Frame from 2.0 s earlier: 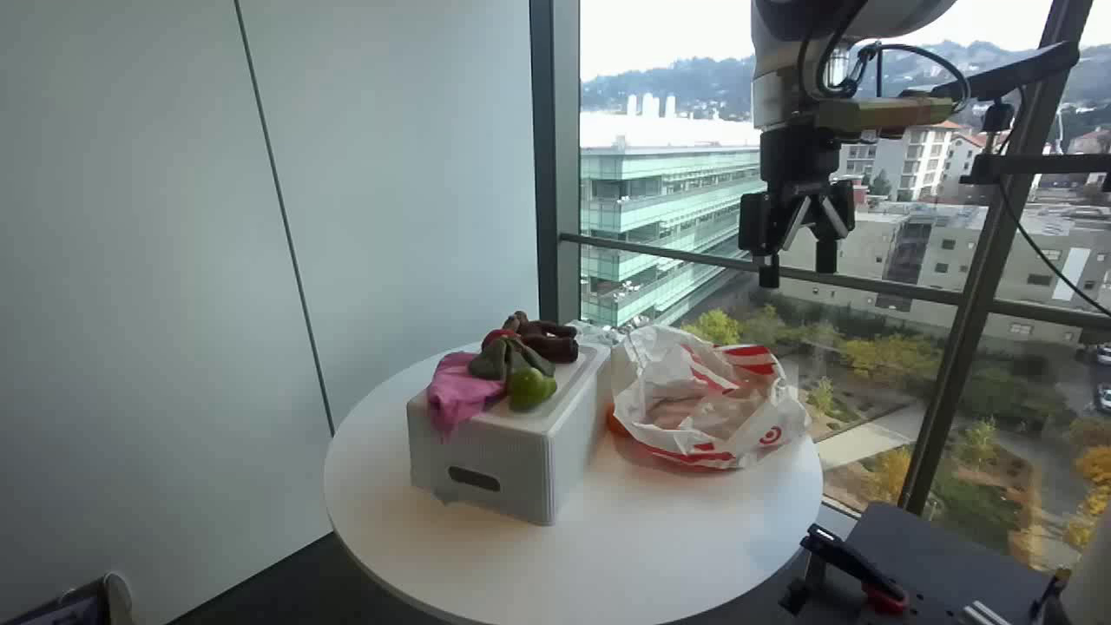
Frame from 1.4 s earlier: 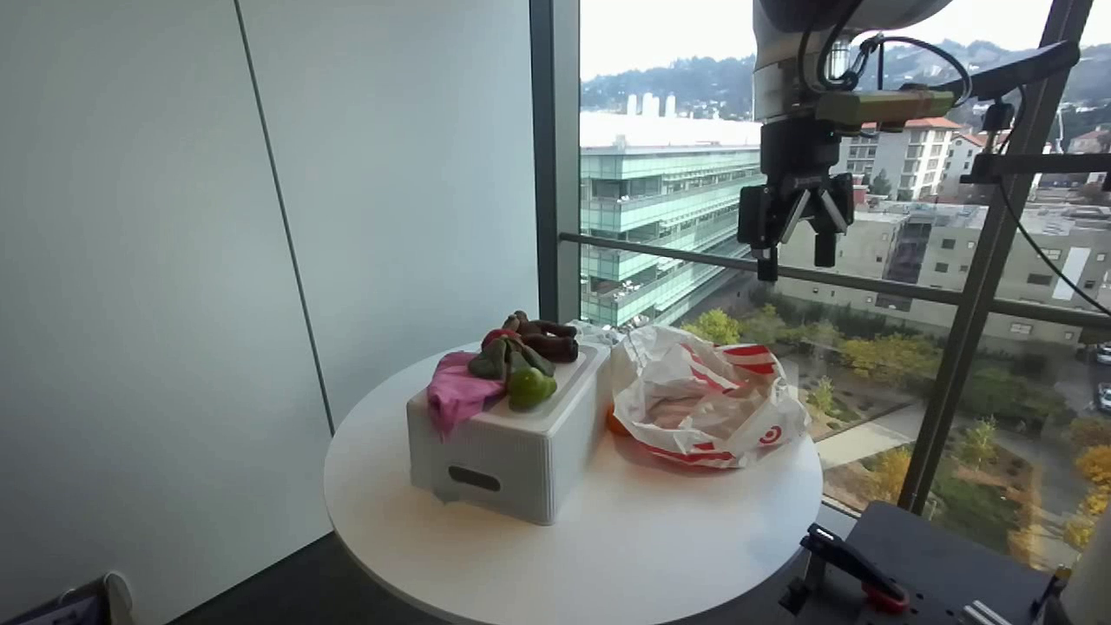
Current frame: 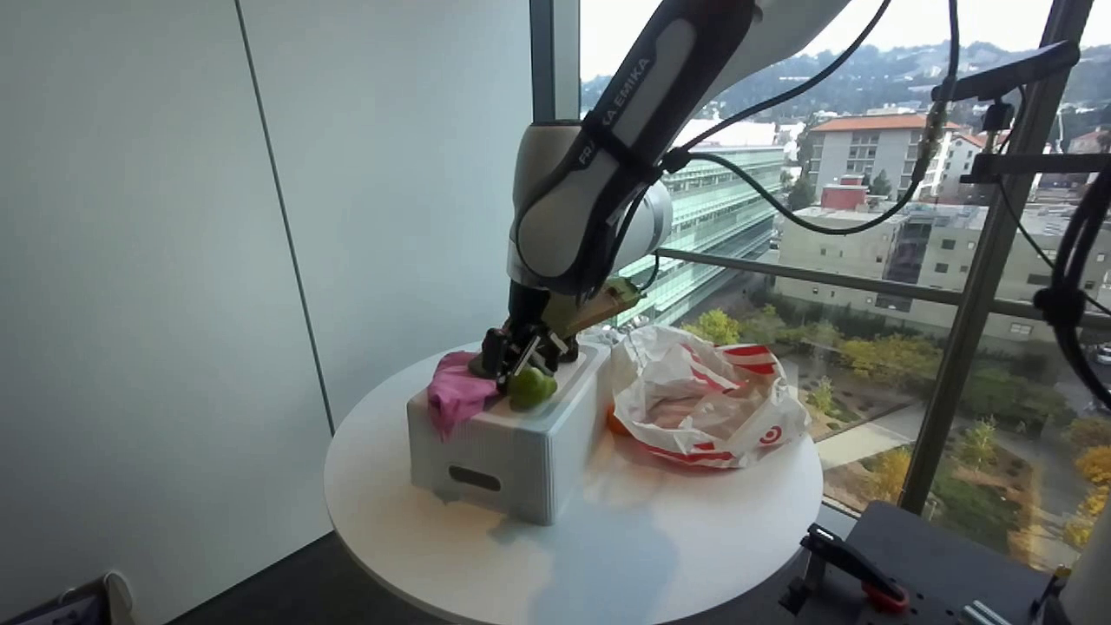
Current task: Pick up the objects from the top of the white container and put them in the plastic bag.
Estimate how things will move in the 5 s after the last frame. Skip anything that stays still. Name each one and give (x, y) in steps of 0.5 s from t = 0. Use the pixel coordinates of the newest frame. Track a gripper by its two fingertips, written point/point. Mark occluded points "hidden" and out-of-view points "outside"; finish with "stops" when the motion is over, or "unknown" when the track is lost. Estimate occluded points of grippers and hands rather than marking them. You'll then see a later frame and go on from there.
green pear: (531, 389) (531, 389) (531, 388) (530, 387) (530, 386) (576, 378) (629, 369) (682, 360) (674, 391) (667, 421) (670, 431)
gripper: (549, 369)/(505, 392) (551, 360)/(502, 371) (553, 380)/(502, 389) (557, 376)/(508, 388) (549, 382)/(510, 392) (569, 316)/(531, 324) (684, 283)/(651, 298) (701, 347)/(670, 363) (689, 376)/(661, 394) (684, 366)/(651, 391) (624, 340)/(592, 365)

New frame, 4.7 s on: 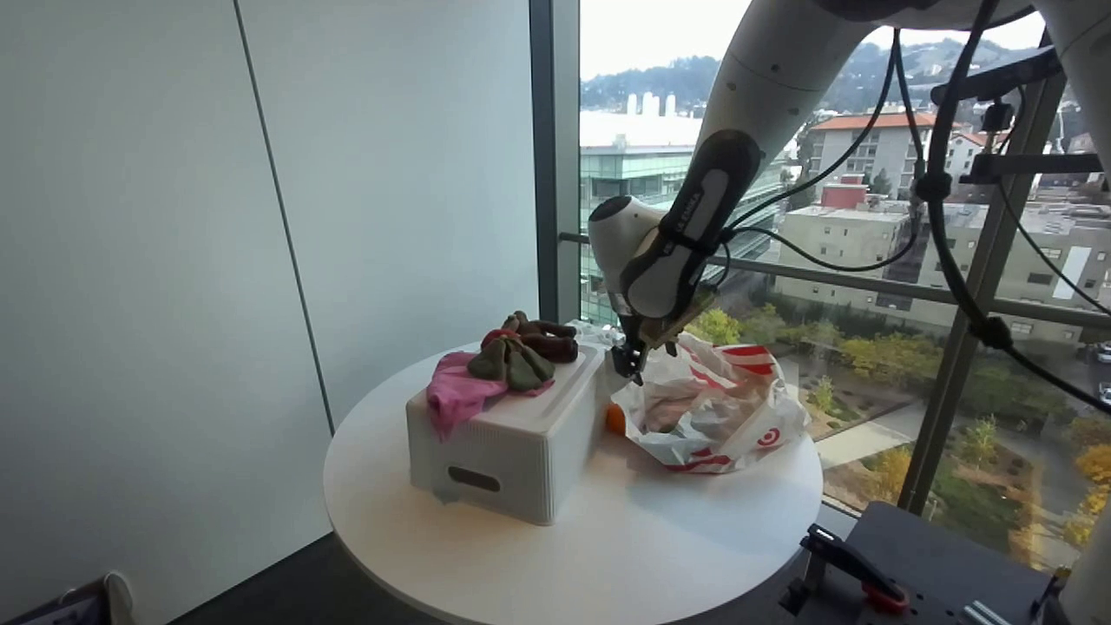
pink cloth: (467, 389) (467, 389) (467, 389) (468, 392) (470, 392) (474, 388) (480, 368) (491, 334) (523, 266) (566, 208) (637, 219)
gripper: (670, 354)/(640, 381) (581, 353)/(546, 377) (495, 376)/(446, 394) (488, 379)/(438, 397) (477, 393)/(430, 412) (472, 391)/(453, 397) (476, 378)/(472, 379) (489, 283)/(485, 282) (510, 190)/(505, 188) (575, 130)/(571, 127) (650, 147)/(646, 145)

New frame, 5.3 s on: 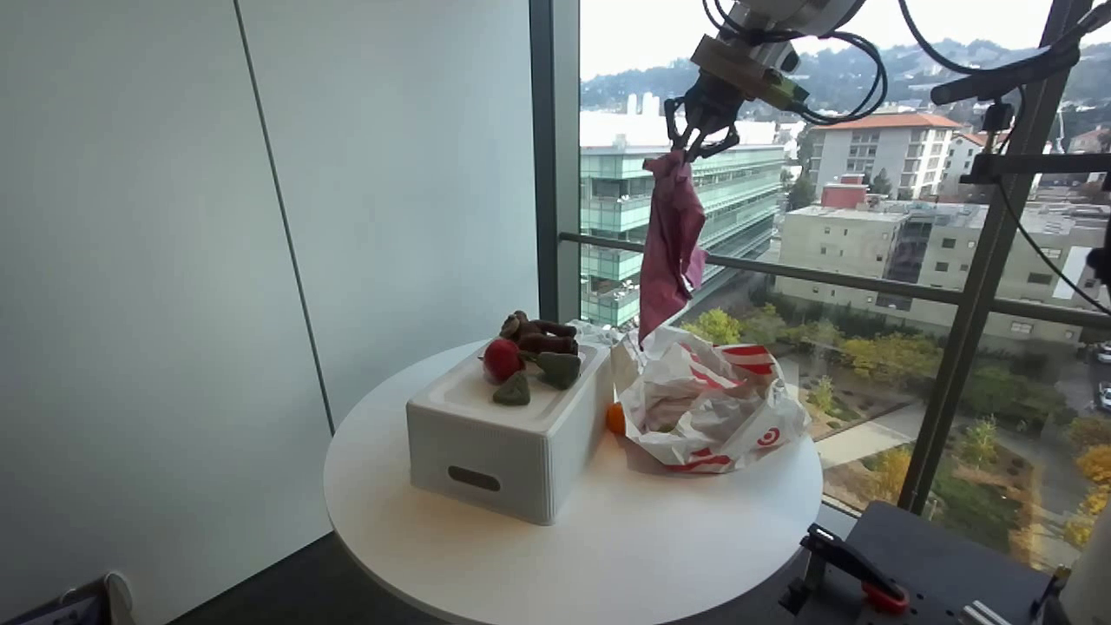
pink cloth: (670, 245) (679, 319) (687, 356) (677, 372) (676, 385) (677, 397) stops
gripper: (677, 174)/(673, 172) (690, 242)/(686, 241) (698, 290)/(693, 289) (676, 322)/(672, 321) (684, 350)/(680, 350) (695, 383)/(691, 383) (674, 399)/(671, 400) (693, 407)/(680, 412) (667, 352)/(633, 365) (602, 322)/(562, 334) (527, 363)/(483, 378)

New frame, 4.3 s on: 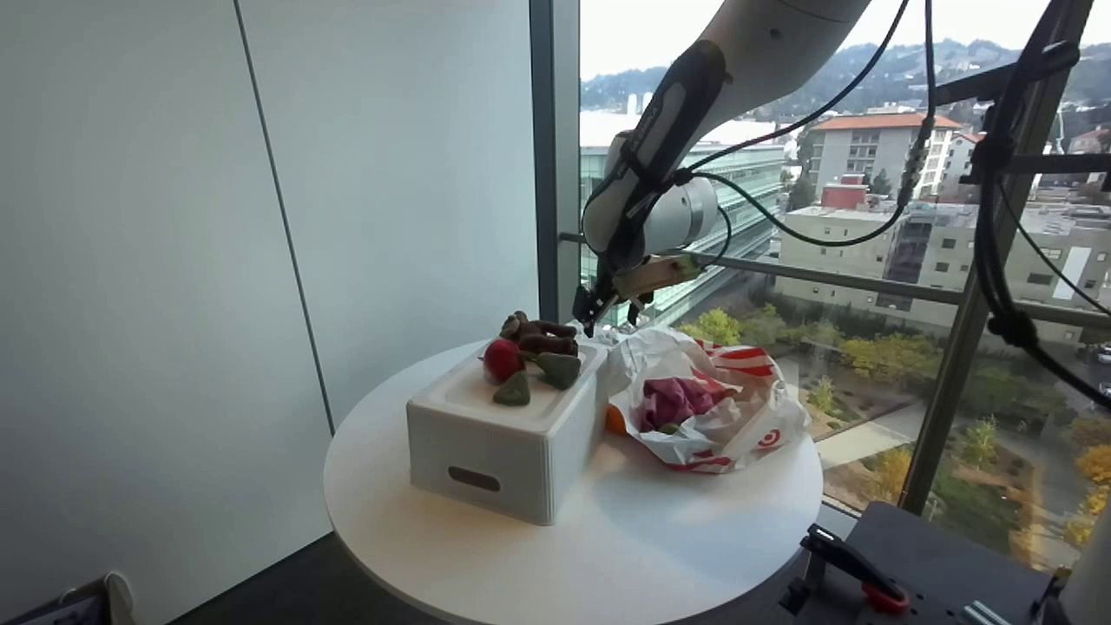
red plush radish with green leaves: (523, 368) (523, 368) (523, 368) (523, 368) (523, 368) (519, 360) (551, 271) (650, 291) (726, 327) (707, 362) (694, 382)
gripper: (632, 323)/(592, 335) (549, 353)/(505, 366) (502, 360)/(462, 378) (502, 327)/(464, 345) (524, 352)/(490, 373) (507, 355)/(492, 364) (530, 261)/(522, 264) (690, 245)/(683, 249) (721, 333)/(715, 338) (698, 374)/(692, 379) (680, 373)/(675, 378)

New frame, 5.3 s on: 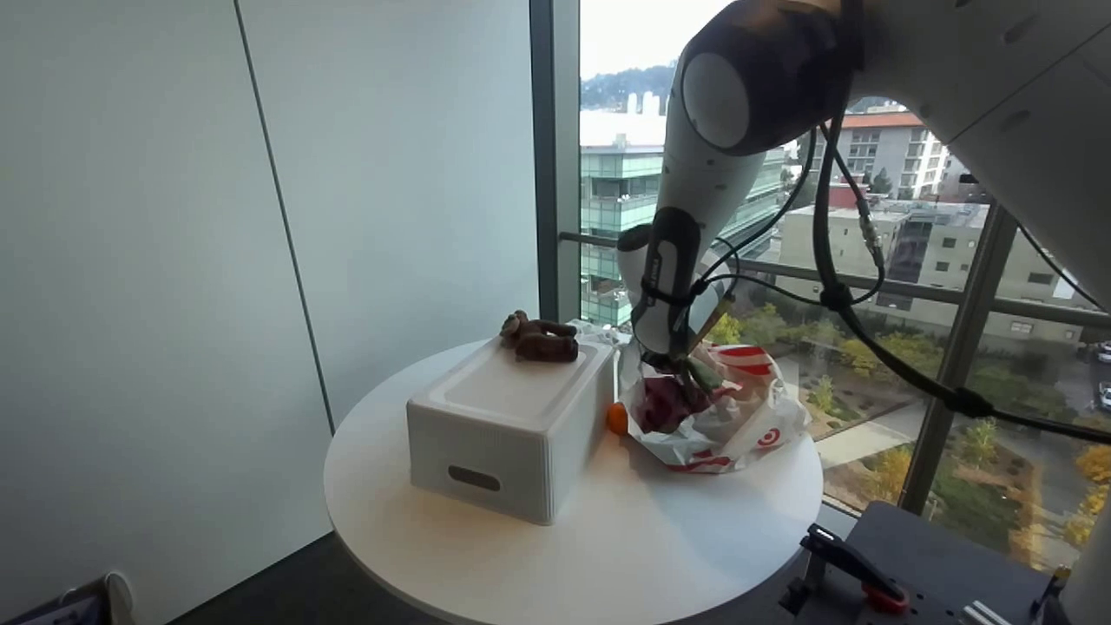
brown plush animal: (540, 339) (540, 339) (540, 339) (540, 339) (540, 339) (540, 339) (540, 339) (540, 340) (542, 342) (551, 332) (575, 271)
gripper: (676, 363)/(672, 368) (697, 386)/(693, 392) (683, 357)/(669, 381) (663, 309)/(649, 343) (584, 317)/(556, 343) (542, 349)/(510, 372) (527, 332)/(495, 354) (548, 324)/(517, 345) (549, 347)/(525, 365) (543, 341)/(537, 346) (547, 267)/(543, 270)

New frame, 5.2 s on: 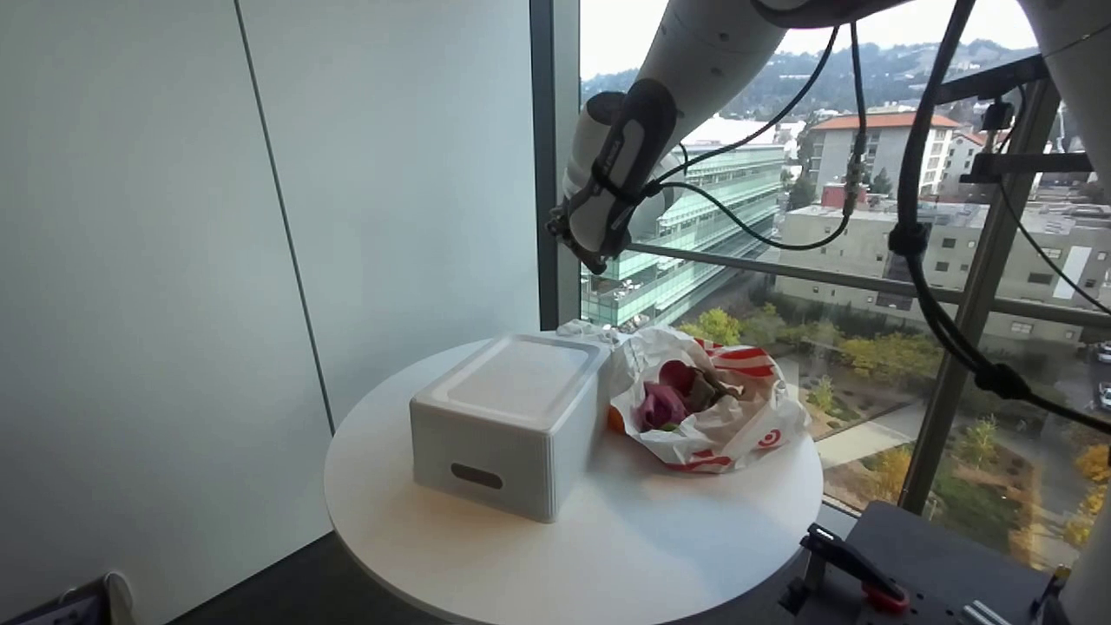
brown plush animal: (587, 238) (693, 255) (724, 333) (691, 372) (688, 371) (700, 383) (701, 397) stops
gripper: (575, 241)/(571, 243) (688, 256)/(683, 259) (716, 333)/(712, 336) (677, 379)/(673, 383) (676, 368)/(672, 371) (695, 387)/(691, 391) (691, 406)/(688, 409) (691, 385)/(676, 401) (699, 348)/(674, 374) (688, 387)/(673, 414) (664, 422)/(652, 454)

